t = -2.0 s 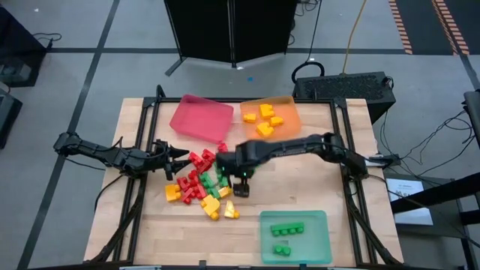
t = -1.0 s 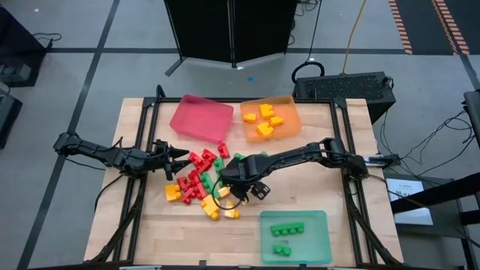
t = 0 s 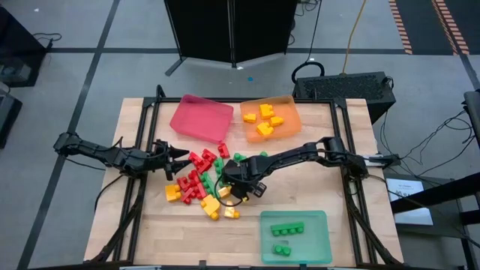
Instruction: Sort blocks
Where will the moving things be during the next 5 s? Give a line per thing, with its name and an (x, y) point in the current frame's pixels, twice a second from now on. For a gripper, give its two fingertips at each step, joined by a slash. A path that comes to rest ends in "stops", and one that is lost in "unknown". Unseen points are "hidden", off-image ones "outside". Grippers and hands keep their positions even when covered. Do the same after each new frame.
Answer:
yellow block: (243, 195) hidden hidden (252, 126) hidden hidden hidden hidden (252, 126) stops
yellow block: (173, 193) (173, 193) (173, 193) (173, 193) (173, 193) (173, 193) (174, 194) (175, 195) (175, 195) (191, 201) (201, 195)
small yellow block: (207, 200) (207, 200) (207, 200) (207, 200) (207, 200) (207, 200) (207, 200) (207, 200) (207, 200) (215, 199) (224, 200)
small yellow block: (225, 192) (225, 192) (225, 192) (225, 192) (225, 192) (225, 192) (225, 192) (225, 192) (225, 192) (231, 189) (245, 185)
long green block: (221, 172) (221, 172) (221, 172) (221, 172) (221, 172) (221, 172) (221, 172) (221, 172) (221, 172) (221, 172) (236, 168)
long green block: (210, 185) (210, 185) (210, 185) (210, 185) (210, 185) (210, 185) (210, 185) (210, 185) (210, 185) (215, 183) (231, 178)
red block: (223, 150) hidden (223, 150) (223, 150) (223, 150) (223, 150) (223, 150) (223, 150) (223, 150) (223, 150) (232, 146)
red block: (209, 156) (209, 156) (209, 156) (209, 156) (209, 156) (209, 156) (209, 156) (209, 156) (209, 156) (210, 154) (216, 146)
red block: (204, 166) (204, 166) (204, 166) (204, 166) (204, 166) (204, 166) (204, 166) (204, 166) (204, 166) (205, 164) (223, 153)
red block: (184, 184) (184, 184) (184, 184) (184, 184) (184, 184) (184, 184) (184, 184) (184, 184) (184, 184) (195, 184) (209, 169)
red block: (193, 178) (193, 178) (193, 178) (193, 178) (193, 178) (193, 178) (193, 178) (193, 178) (193, 178) (200, 175) (218, 167)
red block: (199, 191) (199, 191) (199, 191) (199, 191) (199, 191) (199, 191) (199, 191) (199, 191) (199, 191) (208, 190) (221, 186)
red block: (188, 196) (188, 196) (188, 196) (188, 196) (188, 196) (188, 196) (188, 196) (188, 196) (188, 196) (203, 202) (209, 202)
robot's left gripper: (189, 153)/(191, 162) (189, 153)/(191, 161) (186, 150)/(185, 159) (180, 165)/(175, 175) (169, 143)/(174, 149) (168, 160)/(174, 165) (161, 187)/(170, 194) (152, 196)/(162, 199) (163, 189)/(164, 189) (191, 190)/(192, 190) (217, 176)/(218, 176)
robot's right gripper: (243, 184)/(237, 179) (229, 172)/(227, 167) (246, 125)/(248, 121) (250, 115)/(260, 107) (223, 138)/(232, 131) (209, 171)/(213, 159) (231, 155)/(235, 140) (245, 163)/(247, 146) (249, 166)/(250, 148) (252, 167)/(252, 149) (255, 167)/(255, 150)

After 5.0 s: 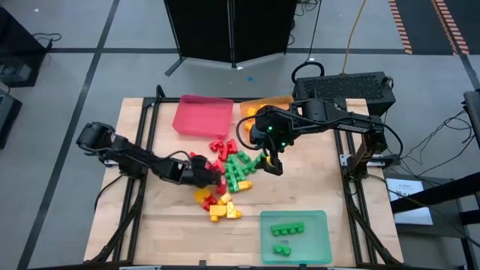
red block: (232, 146) hidden hidden hidden hidden hidden hidden (220, 142) (215, 135) hidden hidden
robot's left gripper: (217, 176)/(218, 176) (231, 161)/(231, 161) (186, 146)/(186, 146) (183, 148)/(183, 148) (183, 152)/(183, 152) (183, 153)/(183, 154) stops
robot's right gripper: (255, 167)/(255, 150) (256, 147)/(259, 129) (225, 147)/(234, 135) (222, 153)/(234, 145) (224, 149)/(237, 142) (228, 146)/(241, 139) (231, 148)/(239, 144) (232, 151)/(234, 150) (214, 126)/(214, 126) (212, 119)/(215, 117) (208, 150)/(213, 142)

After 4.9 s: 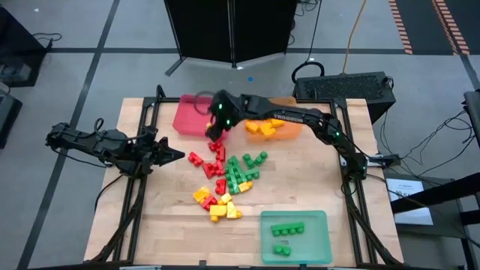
red block: (221, 154) hidden hidden hidden hidden hidden hidden (203, 124) (199, 120) stops
robot's left gripper: (184, 155)/(184, 155) (184, 156)/(184, 156) (183, 155)/(183, 155) (164, 136)/(164, 136) (164, 135)/(163, 135) (164, 136)/(164, 136) (164, 137)/(164, 138) (164, 137)/(164, 137) (164, 138)/(164, 138) stops
robot's right gripper: (205, 137)/(211, 131) (221, 158)/(217, 146) (225, 157)/(217, 149) (224, 157)/(216, 150) (223, 158)/(218, 154) (219, 156)/(219, 156) (209, 125)/(209, 125) (211, 117)/(214, 112) (202, 140)/(204, 132) (206, 145)/(209, 135) (209, 149)/(213, 138)

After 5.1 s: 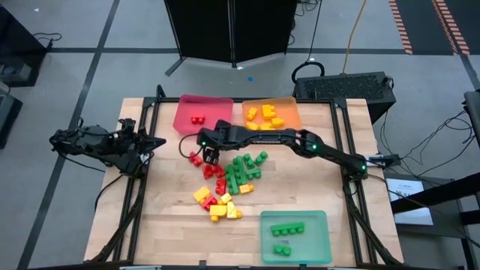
pink tray: (203, 116) (203, 116) (203, 116) (203, 116) (202, 117) (200, 120) (199, 123) (200, 128) stops
red block: (198, 119) (198, 119) (198, 119) (198, 119) (197, 121) (195, 126) (193, 131) (193, 138) stops
robot's right gripper: (209, 148)/(214, 137) (209, 146)/(214, 136) (206, 164)/(210, 153) (204, 160)/(207, 149) (207, 153)/(210, 143) (208, 158)/(212, 148) (211, 158)/(213, 153) (198, 141)/(200, 136) (202, 131)/(208, 122) (205, 117)/(212, 111) (211, 118)/(212, 117)

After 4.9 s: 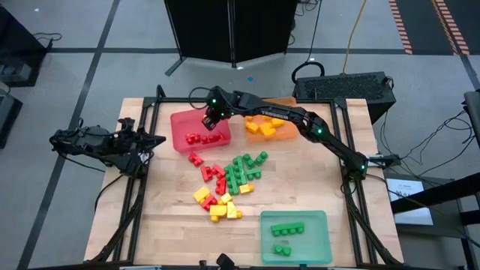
pink tray: (200, 128) (200, 128) (205, 128) (209, 127) (209, 127) (209, 127) (210, 124) (211, 121) stops
red block: (193, 138) (193, 138) (198, 138) (201, 137) (201, 137) (201, 137) (202, 133) (203, 130) stops
robot's left gripper: (166, 139)/(165, 139) (165, 137)/(165, 138) (165, 137)/(165, 137) (173, 149)/(173, 149) (186, 157)/(186, 157) (187, 154)/(187, 154) (195, 147)/(195, 147) (195, 142)/(195, 142) (200, 151)/(200, 151) (162, 138)/(162, 138) (150, 131)/(150, 131)
robot's right gripper: (210, 115)/(212, 113) (224, 117)/(224, 116) (231, 112)/(231, 112) (221, 99)/(221, 99) (234, 76)/(234, 76) (234, 83)/(234, 83) (235, 84)/(235, 84) (234, 88)/(234, 88) (240, 116)/(240, 115) (193, 150)/(198, 138) (191, 162)/(197, 150)

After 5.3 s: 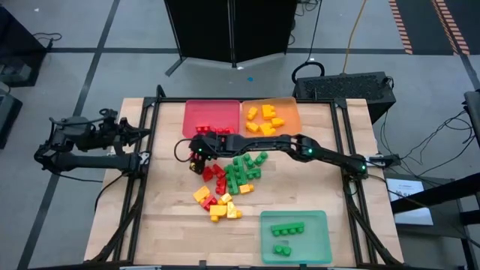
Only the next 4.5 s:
red block: (196, 159) hidden hidden hidden (224, 124) stops
robot's right gripper: (191, 159)/(197, 148) (198, 161)/(203, 152) (198, 156)/(201, 151) (210, 120)/(214, 116) (203, 136)/(212, 125) (209, 180)/(205, 163) (209, 184)/(205, 168) (210, 174)/(209, 167) (202, 154)/(202, 147) (210, 123)/(215, 114)

